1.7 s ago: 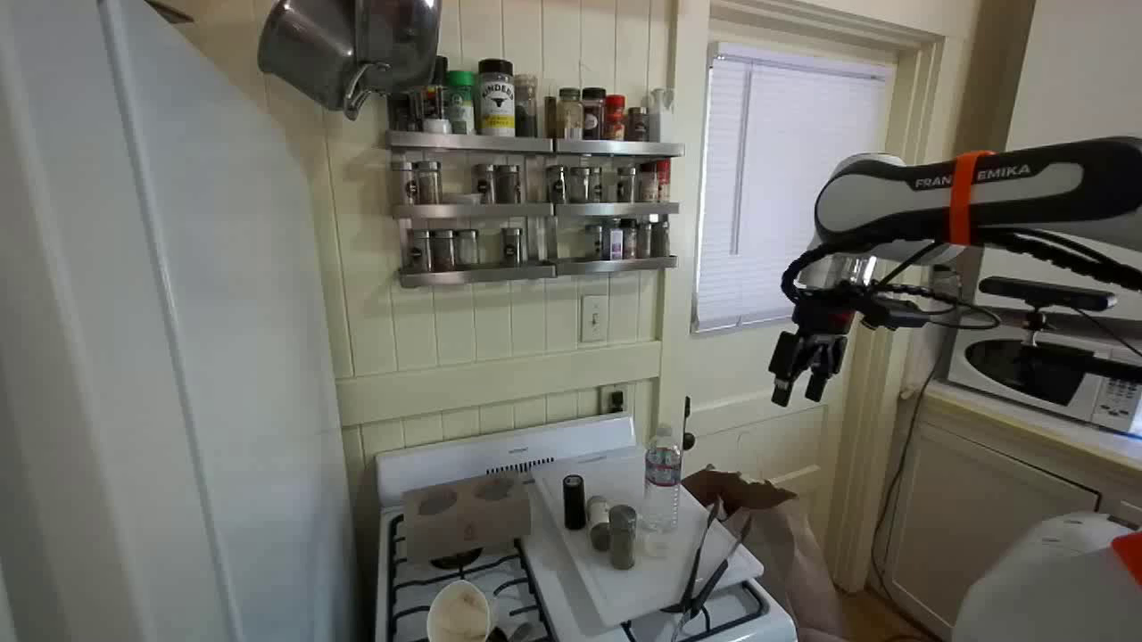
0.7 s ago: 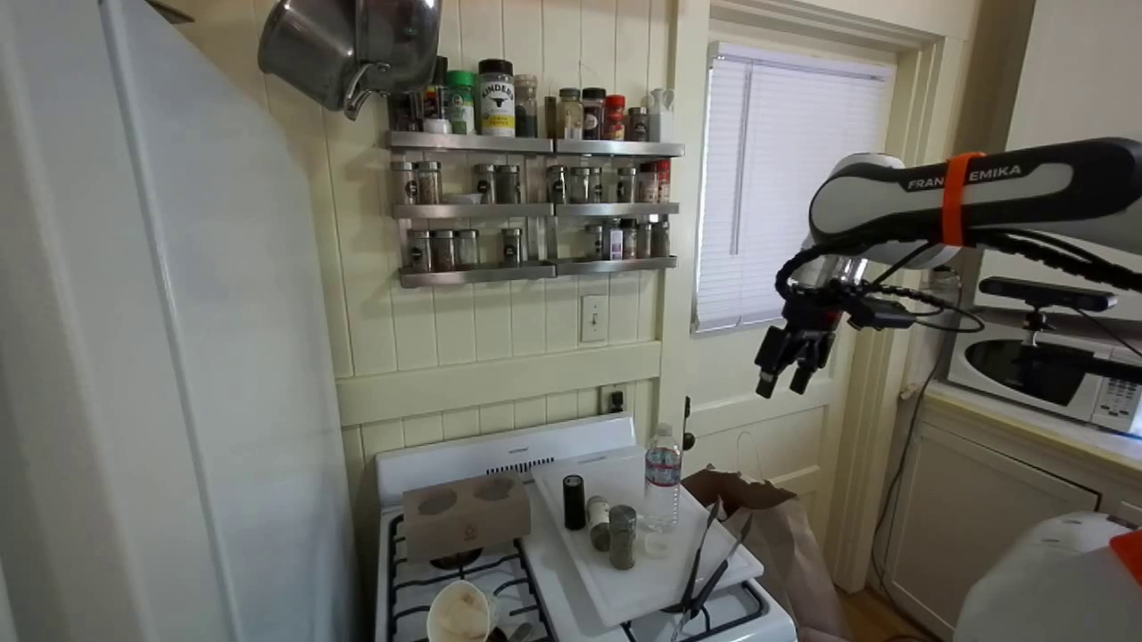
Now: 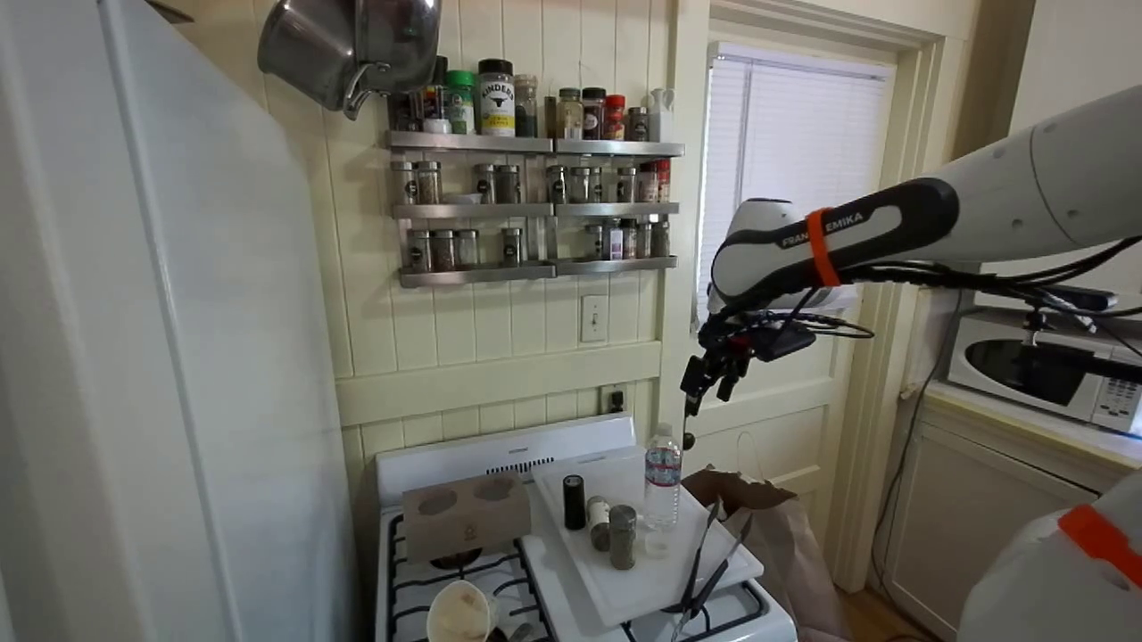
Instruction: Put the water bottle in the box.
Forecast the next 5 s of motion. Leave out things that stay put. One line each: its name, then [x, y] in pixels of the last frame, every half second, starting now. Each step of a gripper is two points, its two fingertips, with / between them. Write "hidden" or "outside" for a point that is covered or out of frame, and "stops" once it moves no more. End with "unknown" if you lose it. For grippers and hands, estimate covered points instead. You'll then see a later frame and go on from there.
gripper: [722, 401]/[693, 415] [703, 410]/[675, 426] [695, 415]/[667, 432] [695, 415]/[668, 432] [694, 419]/[667, 434] [684, 420]/[662, 432] [678, 420]/[656, 432] [673, 423]/[653, 434] [672, 426]/[653, 436] [669, 432]/[660, 437] [677, 418]/[667, 424]

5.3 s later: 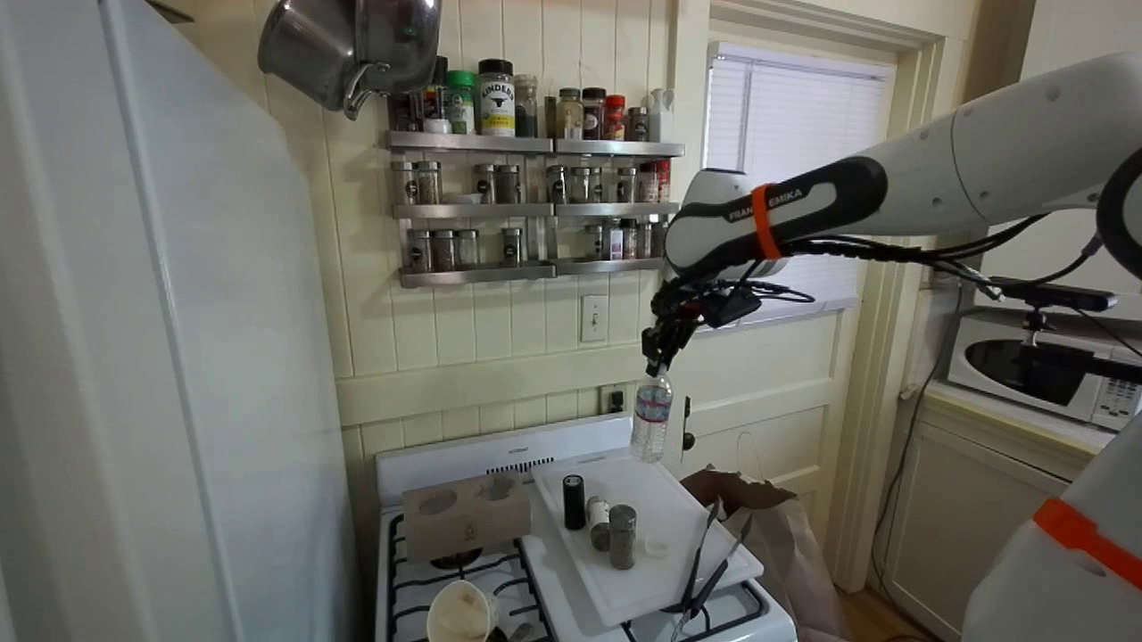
clear plastic water bottle: [651, 414] [606, 380] [551, 372] [498, 368] [476, 400] [454, 433] [437, 458] [432, 453] [423, 455] [423, 463] [427, 472]
gripper: [663, 371]/[653, 376] [620, 331]/[612, 335] [596, 324]/[589, 329] [506, 315]/[501, 321] [488, 326]/[483, 333] [445, 370]/[440, 378] [439, 401]/[435, 409] [435, 399]/[430, 408] [424, 399]/[419, 408] [423, 408]/[418, 416] [428, 419]/[423, 427]

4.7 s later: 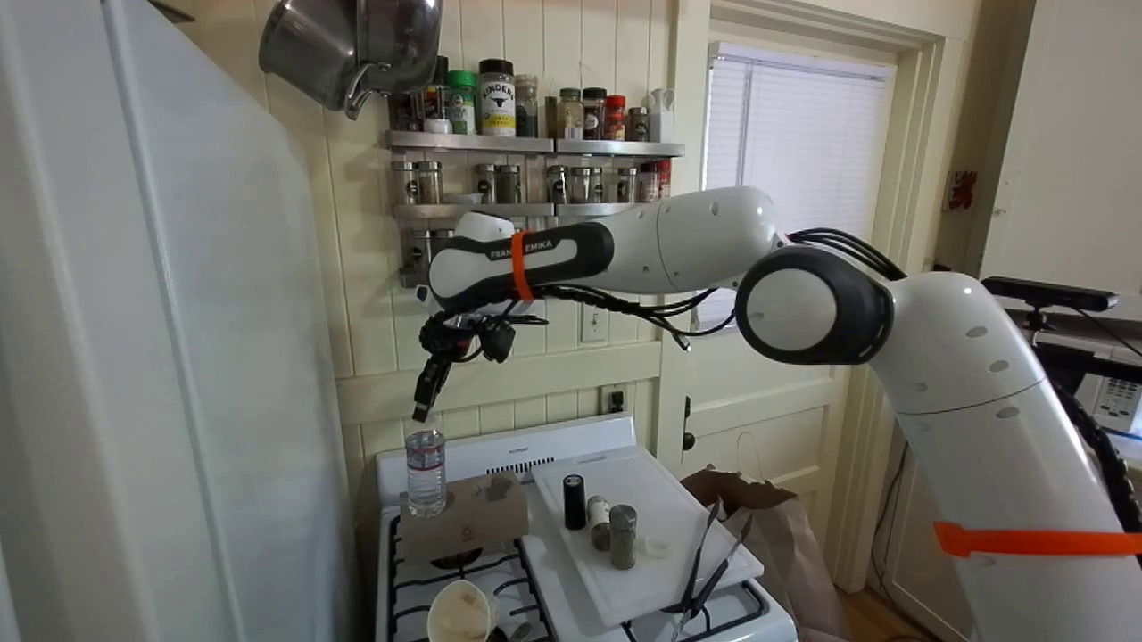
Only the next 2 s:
gripper: [426, 412]/[421, 420] [427, 426]/[423, 434] [424, 422]/[418, 431] [418, 389]/[407, 406] [465, 373]/[451, 397]

